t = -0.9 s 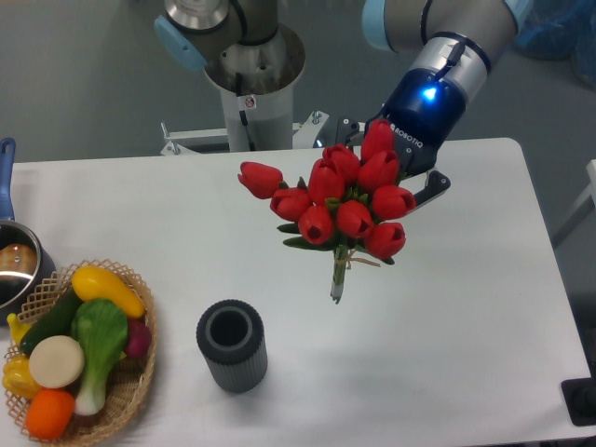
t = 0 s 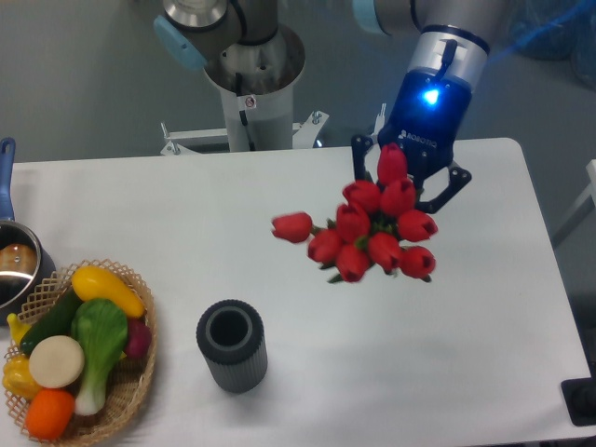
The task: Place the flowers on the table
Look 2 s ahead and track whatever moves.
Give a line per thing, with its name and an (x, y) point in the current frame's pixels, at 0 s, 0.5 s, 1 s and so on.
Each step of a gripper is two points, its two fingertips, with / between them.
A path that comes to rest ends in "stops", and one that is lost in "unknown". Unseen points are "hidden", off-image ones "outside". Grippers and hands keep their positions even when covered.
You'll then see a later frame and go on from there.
red tulip bouquet: (371, 225) (370, 270) (359, 291) (348, 310) (335, 318)
gripper: (398, 240)/(368, 230) (400, 264)/(374, 257) (386, 277)/(365, 270) (375, 294)/(354, 286) (358, 306)/(339, 297)

